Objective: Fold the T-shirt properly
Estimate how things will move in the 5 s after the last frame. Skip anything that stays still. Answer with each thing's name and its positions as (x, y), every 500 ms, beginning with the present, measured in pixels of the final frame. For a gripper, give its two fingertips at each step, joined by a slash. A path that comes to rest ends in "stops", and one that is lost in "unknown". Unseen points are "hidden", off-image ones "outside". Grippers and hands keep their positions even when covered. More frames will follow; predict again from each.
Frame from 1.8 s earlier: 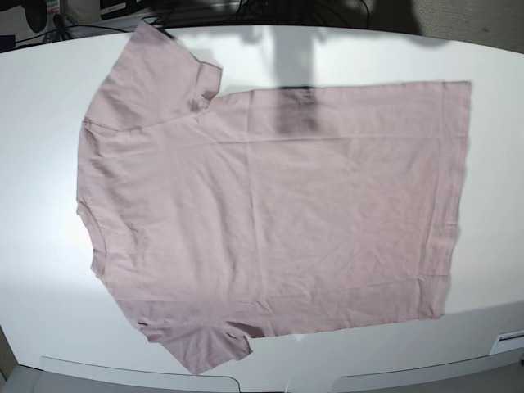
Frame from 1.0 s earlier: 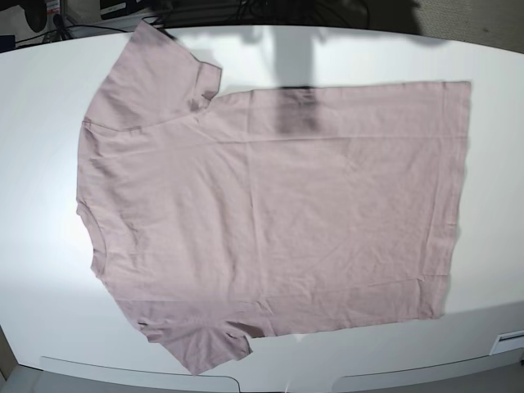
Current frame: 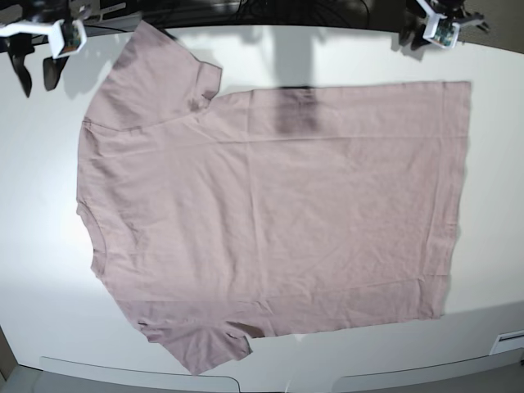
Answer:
robot's left gripper: (409, 45)/(401, 41) (450, 73)/(427, 51) (446, 74)/(433, 49) (440, 88)/(430, 68) (452, 93)/(447, 82) (448, 86)/(448, 85) (444, 86)/(444, 85) stops
robot's right gripper: (56, 87)/(35, 95) (46, 122)/(27, 131) (81, 80)/(68, 96) (80, 83)/(66, 98) (87, 79)/(73, 96) (76, 92)/(60, 106) (131, 3)/(124, 23) (122, 21)/(114, 47) outside/(153, 20) outside/(174, 12) (148, 12)/(143, 34)

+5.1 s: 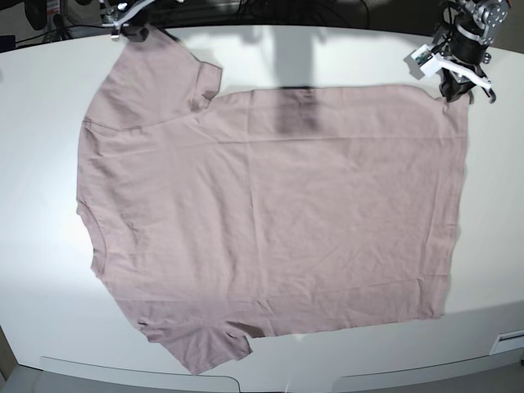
pink T-shirt: (260, 203) (260, 203) (260, 203) (259, 202) (258, 201) (258, 201) (259, 203) (259, 208) (259, 214) (258, 222) (258, 229)
robot's left gripper: (444, 86)/(444, 85) (444, 86)/(444, 85) (444, 86)/(444, 85) (444, 86)/(444, 85) (446, 88)/(445, 87) (438, 104)/(437, 104) (445, 128)/(445, 127) (439, 158)/(438, 157) (434, 185)/(433, 184) (428, 206)/(427, 206) (433, 208)/(432, 207)
robot's right gripper: (144, 13)/(139, 36) (149, 14)/(144, 38) (147, 19)/(143, 37) (142, 27)/(141, 29) (143, 19)/(143, 20) (132, 45)/(132, 46) (118, 93)/(117, 95) (147, 129)/(145, 131) (99, 152)/(97, 152) (87, 170)/(85, 171) (92, 179)/(90, 179)

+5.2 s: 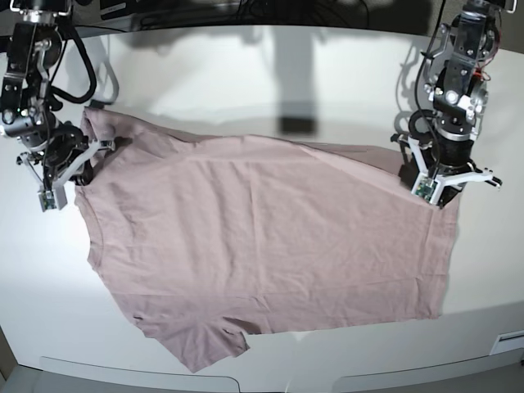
pink T-shirt: (258, 233) (261, 247) stops
robot's left gripper: (439, 205)/(438, 204) (475, 208)/(474, 208) (470, 210)/(469, 210) (464, 207)/(463, 206) (476, 220)/(459, 217) (459, 202)/(441, 199) (433, 178)/(414, 175) stops
robot's right gripper: (89, 187)/(88, 187) (99, 205)/(98, 206) (118, 250)/(117, 250) (134, 240)/(133, 241) (133, 244)/(132, 245) (125, 271)/(124, 272) (125, 280)/(123, 280) (118, 297)/(95, 301) (160, 204)/(142, 214) (188, 213)/(175, 234) (180, 203)/(167, 222)

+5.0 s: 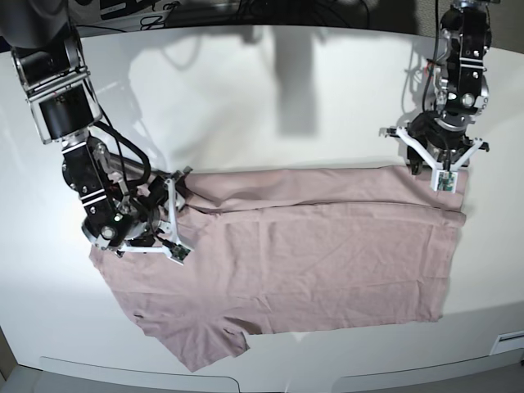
robot's left gripper: (432, 175)/(414, 172) (432, 175)/(414, 172) (432, 175)/(414, 172) (432, 175)/(414, 172) (432, 173)/(414, 170) (432, 172)/(414, 169) (432, 172)/(414, 169) (416, 213)/(396, 210) (406, 186)/(389, 184) (411, 189)/(394, 186) (411, 188)/(396, 187)
robot's right gripper: (180, 203)/(167, 222) (176, 220)/(174, 223) (173, 220)/(172, 222) (174, 240)/(173, 242) (188, 244)/(177, 258) (197, 249)/(186, 265) (214, 250)/(201, 264) (164, 260)/(151, 264) (142, 223)/(127, 230) (151, 205)/(136, 213) (150, 203)/(136, 211)

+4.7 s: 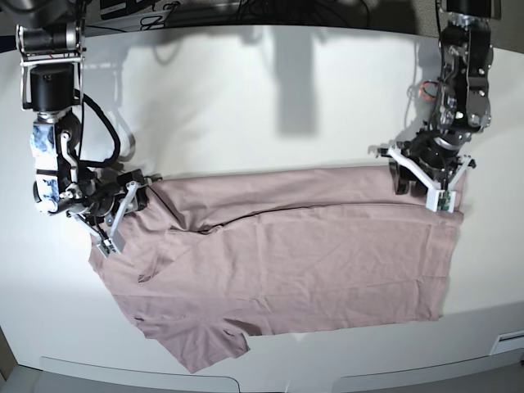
pink T-shirt: (262, 253) (262, 254) (262, 254) (262, 251) (264, 240) (267, 230) (269, 219) (271, 209) stops
robot's left gripper: (413, 193)/(396, 191) (410, 188)/(395, 187) (415, 186)/(401, 185) (428, 169)/(414, 167) (438, 142)/(424, 140) (437, 121)/(423, 119) (436, 102)/(420, 99) (437, 101)/(421, 97) (433, 130)/(417, 125) (421, 145)/(404, 143) (421, 136)/(405, 133)
robot's right gripper: (151, 205)/(136, 213) (142, 200)/(127, 209) (112, 199)/(98, 206) (113, 176)/(98, 182) (97, 173)/(83, 176) (100, 157)/(87, 160) (106, 145)/(93, 149) (105, 136)/(91, 138) (105, 186)/(89, 191) (152, 194)/(135, 202) (156, 171)/(139, 182)

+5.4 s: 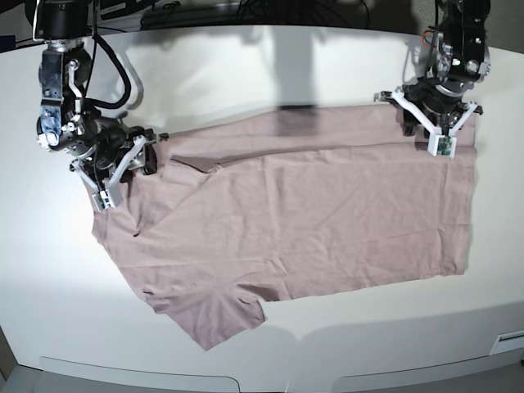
pink T-shirt: (273, 209) (271, 201) (272, 192) (274, 174) (278, 157) (280, 147) stops
robot's left gripper: (421, 133)/(404, 130) (421, 121)/(404, 118) (420, 103)/(403, 99) (424, 85)/(407, 81) (429, 75)/(413, 71) (442, 70)/(425, 64) (458, 81)/(442, 75) (465, 151)/(448, 147) (457, 217)/(439, 214) (458, 217)/(436, 213) (456, 216)/(434, 213)
robot's right gripper: (163, 161)/(144, 171) (148, 138)/(129, 147) (144, 111)/(124, 121) (158, 89)/(138, 100) (158, 67)/(137, 79) (143, 61)/(122, 73) (120, 82)/(98, 92) (112, 176)/(87, 187) (159, 239)/(139, 247) (160, 256)/(136, 263) (167, 245)/(142, 251)

